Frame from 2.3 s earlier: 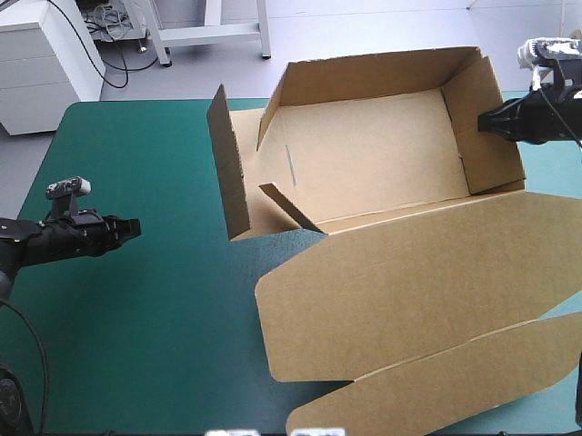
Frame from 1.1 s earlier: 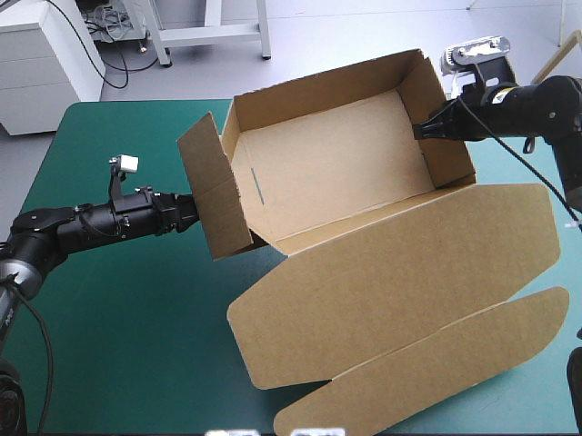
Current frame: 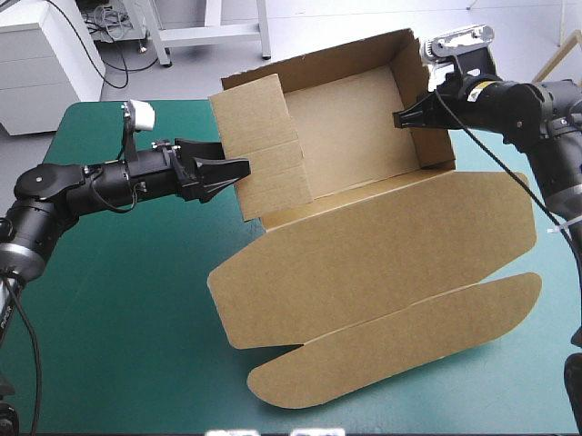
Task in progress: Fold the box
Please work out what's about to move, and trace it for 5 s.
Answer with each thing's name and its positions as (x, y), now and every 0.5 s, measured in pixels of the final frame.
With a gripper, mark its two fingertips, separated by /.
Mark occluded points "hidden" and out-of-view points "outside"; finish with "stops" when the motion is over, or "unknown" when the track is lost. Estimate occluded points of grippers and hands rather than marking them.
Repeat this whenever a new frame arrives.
brown cardboard box: (366, 222) (364, 199) (370, 183) (367, 178) (359, 207) (350, 267) (335, 286) (326, 290) stops
left gripper: (250, 166)/(239, 152) (272, 145)/(250, 134) (286, 123)/(269, 131) (285, 115)/(265, 124) (283, 136)/(256, 144) (288, 177)/(257, 187) (284, 193)/(253, 206) (280, 197)/(259, 210) (259, 195)/(242, 204) (230, 189)/(212, 191) (201, 189)/(184, 185)
right gripper: (394, 119)/(405, 121) (395, 107)/(407, 108) (399, 96)/(411, 99) (400, 93)/(414, 96) (392, 110)/(408, 113) (374, 149)/(395, 153) (359, 172)/(385, 180) (349, 182)/(368, 192) (358, 175)/(376, 186) (376, 159)/(396, 170) (392, 144)/(414, 155)

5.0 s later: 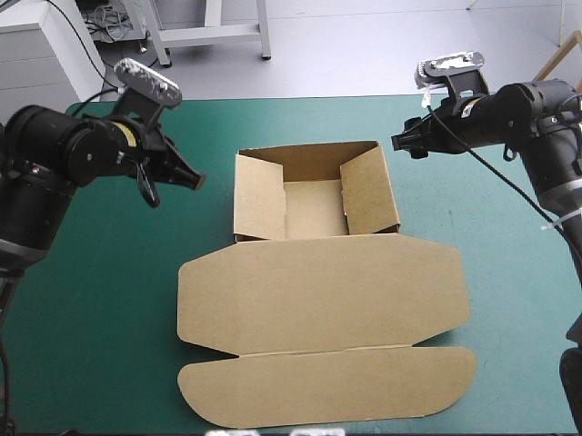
brown cardboard box: (323, 292) (323, 292) (323, 292) (324, 291) (336, 294) (346, 282) (456, 223) (500, 227) (503, 243) (506, 236) (506, 236)
left gripper: (202, 183)/(185, 180) (187, 288)/(179, 289) (185, 315)/(179, 318) (185, 317)/(179, 321) (186, 316)/(180, 321) (185, 317)/(179, 321) (185, 318)/(179, 322) (185, 317)/(179, 322) (186, 317)/(179, 322) (188, 317)/(181, 321) (190, 311)/(183, 316)
right gripper: (393, 144)/(415, 154) (382, 149)/(403, 161) (364, 168)/(382, 183) (359, 180)/(378, 194) (359, 180)/(382, 194) (362, 166)/(382, 176) (499, 120)/(521, 131) (569, 132)/(580, 145) (566, 137)/(580, 157) (565, 120)/(571, 141) (565, 94)/(574, 102)

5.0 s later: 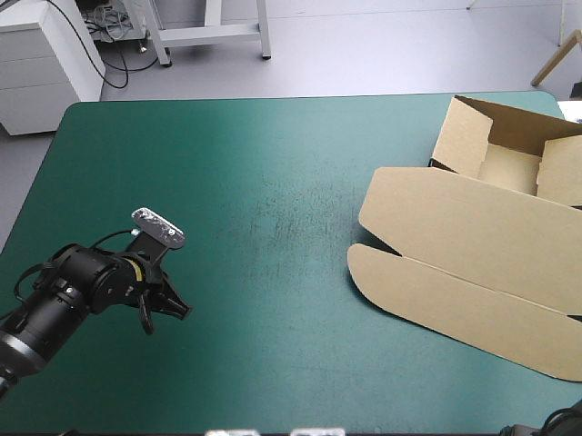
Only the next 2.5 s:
left gripper: (190, 312)/(183, 316) (192, 309)/(185, 314) (171, 321)/(163, 329) (157, 364)/(149, 373) (157, 368)/(149, 378) (156, 371)/(148, 381)
right gripper: (571, 93)/(580, 102) (449, 111)/(466, 117) (411, 185)/(422, 186) (427, 257)/(436, 256) (433, 314)/(442, 313) (437, 348)/(446, 346)

